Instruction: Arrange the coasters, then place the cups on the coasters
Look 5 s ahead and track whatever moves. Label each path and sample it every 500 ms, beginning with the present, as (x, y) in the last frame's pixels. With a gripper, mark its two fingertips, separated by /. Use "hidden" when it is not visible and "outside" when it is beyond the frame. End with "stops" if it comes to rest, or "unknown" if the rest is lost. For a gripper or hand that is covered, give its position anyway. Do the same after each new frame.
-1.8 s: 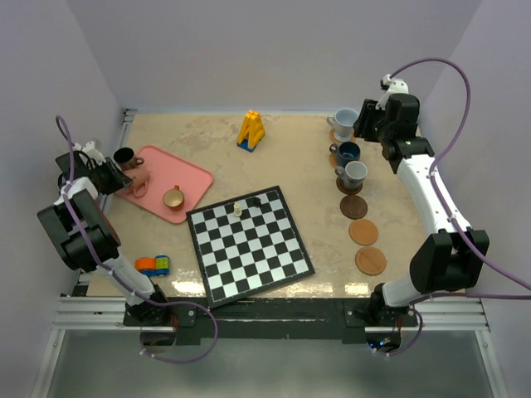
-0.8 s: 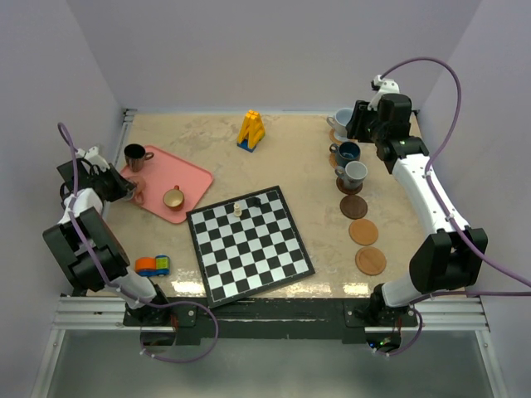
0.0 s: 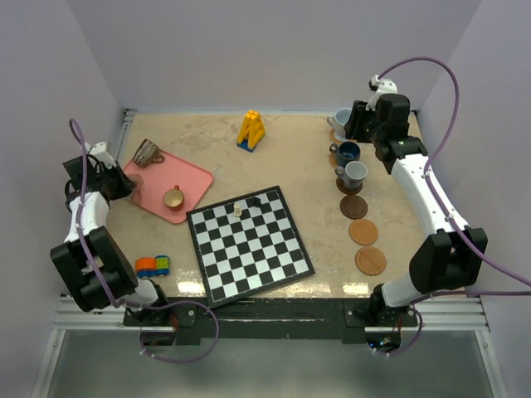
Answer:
pink mug with white interior: (132, 186) (205, 172) (265, 162) (270, 173) (267, 180) (266, 180) (266, 179) (266, 178) (269, 171) (273, 166) (276, 161)
robot's left gripper: (135, 185)/(135, 185) (155, 138)/(155, 138) (268, 174)/(268, 174) (266, 180)/(266, 180) (267, 190)/(267, 190) (264, 190)/(264, 190) (265, 186)/(265, 186) (265, 186)/(265, 186) (263, 177)/(266, 184) (243, 149)/(257, 156) (257, 152)/(267, 152)
robot's right gripper: (346, 127)/(359, 127) (343, 125)/(357, 125) (302, 142)/(315, 134) (282, 182)/(289, 164) (270, 191)/(275, 168) (266, 193)/(272, 164) (262, 197)/(268, 168) (263, 196)/(269, 170) (263, 190)/(270, 171) (269, 179)/(280, 160) (271, 175)/(282, 157)

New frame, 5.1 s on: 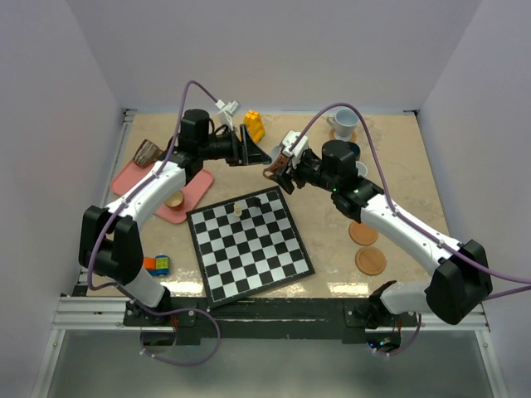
pink mug with white interior: (277, 161) (278, 164) (279, 166) (279, 164) (264, 163) (270, 168) (277, 173) (283, 176) (296, 177) (318, 178) (340, 182)
robot's left gripper: (262, 160)/(271, 159) (274, 164)/(275, 163) (275, 161)/(275, 161) (275, 160)/(275, 160) (255, 158)/(255, 158) (264, 163)/(265, 163) (270, 167)/(271, 167) (275, 169)/(276, 169) (278, 170)/(279, 170) (262, 159)/(282, 164) (229, 148)/(249, 149)
robot's right gripper: (271, 175)/(283, 156) (273, 176)/(285, 157) (276, 177)/(288, 159) (276, 179)/(291, 161) (276, 178)/(296, 159) (280, 150)/(297, 142) (285, 161)/(299, 156) (287, 167)/(298, 163) (293, 169)/(294, 168) (310, 174)/(311, 174) (354, 177)/(355, 176)

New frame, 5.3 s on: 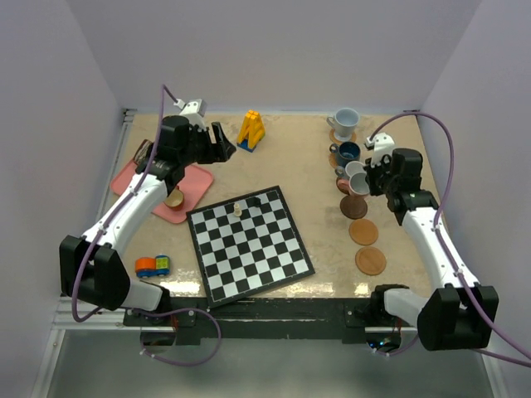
pink mug with white interior: (357, 187) (356, 192) (357, 192) (357, 192) (357, 192) (357, 197) stops
robot's right gripper: (367, 178)/(368, 178) (365, 184)/(366, 183) (362, 186)/(363, 186) (366, 184)/(367, 183) (367, 186)/(368, 186) (366, 188)/(367, 188) (364, 189)/(365, 189) (360, 190)/(369, 186) (362, 184)/(376, 178) (363, 170)/(378, 166) (320, 187)/(332, 182)

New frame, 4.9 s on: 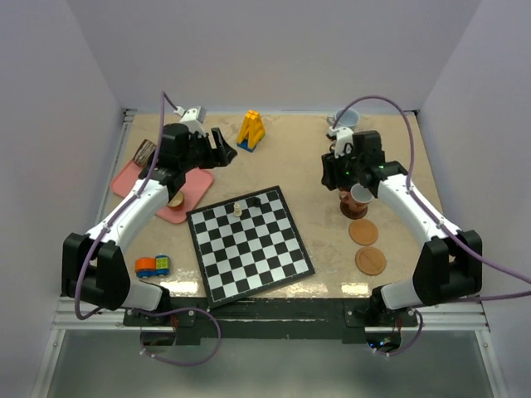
dark brown mug: (148, 153) (148, 153) (148, 153) (148, 153) (148, 153) (148, 153) (148, 153) (149, 162) (150, 171) stops
robot's left gripper: (217, 153)/(235, 152) (211, 157)/(230, 156) (209, 158)/(229, 157) (210, 159)/(229, 158) (207, 159)/(227, 158) (164, 142)/(186, 135) (139, 128)/(159, 121) (131, 146)/(150, 142) (142, 160)/(152, 159) (139, 155)/(151, 154) (137, 161)/(153, 160)
robot's right gripper: (324, 181)/(336, 176) (323, 194)/(336, 190) (324, 204)/(336, 200) (327, 203)/(339, 199) (323, 198)/(335, 194) (306, 166)/(318, 160) (297, 153)/(309, 147) (293, 158)/(304, 152) (292, 161)/(302, 155) (291, 164)/(301, 158) (292, 171)/(302, 165)

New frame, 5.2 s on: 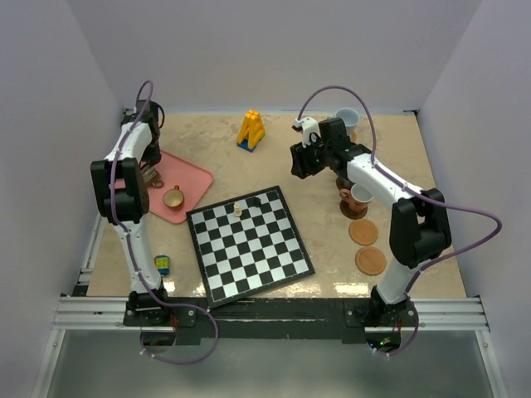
dark brown mug: (149, 176) (150, 175) (153, 175) (162, 156) (203, 146) (256, 163) (279, 175) (281, 177) (279, 163) (276, 152) (277, 157)
robot's left gripper: (140, 166)/(150, 166) (139, 165)/(144, 165) (139, 159)/(139, 159) (148, 150)/(148, 150) (181, 128)/(181, 128) (265, 160)/(265, 160) (273, 161)/(273, 161) (262, 152)/(277, 159) (248, 141)/(267, 149) (260, 163)/(277, 172) (265, 166)/(279, 173)
robot's right gripper: (293, 172)/(302, 166) (293, 176)/(303, 170) (294, 175)/(304, 169) (299, 165)/(310, 158) (293, 136)/(304, 129) (273, 152)/(283, 143) (281, 168)/(291, 160) (285, 170)/(286, 169) (289, 146)/(290, 146) (287, 152)/(288, 153) (286, 153)/(286, 153)

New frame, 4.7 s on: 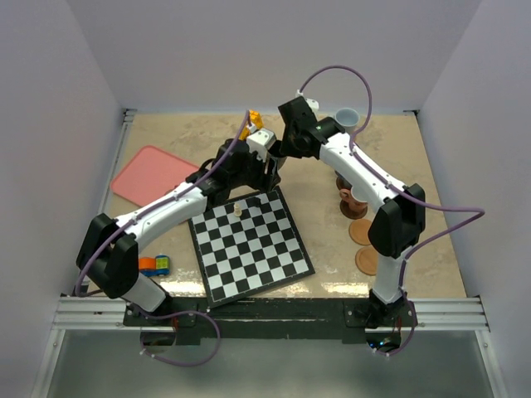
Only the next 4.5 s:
dark brown mug: (276, 156) (278, 160) (281, 168) (290, 179) (304, 193) (319, 208) (334, 215) (347, 216) (357, 215) (363, 216)
robot's left gripper: (264, 170)/(279, 179) (268, 169)/(275, 172) (273, 175)/(274, 176) (279, 189)/(279, 190) (289, 219)/(289, 220) (294, 218)/(294, 219) (319, 217)/(319, 218) (333, 217)/(333, 218) (343, 216)/(342, 217) (350, 218)/(350, 219)
robot's right gripper: (287, 152)/(287, 152) (286, 155)/(286, 155) (286, 159)/(294, 160) (300, 151)/(315, 151) (326, 157)/(347, 151) (323, 187)/(337, 182) (334, 189)/(350, 186) (348, 195)/(365, 196) (355, 193)/(373, 197) (374, 175)/(389, 180)

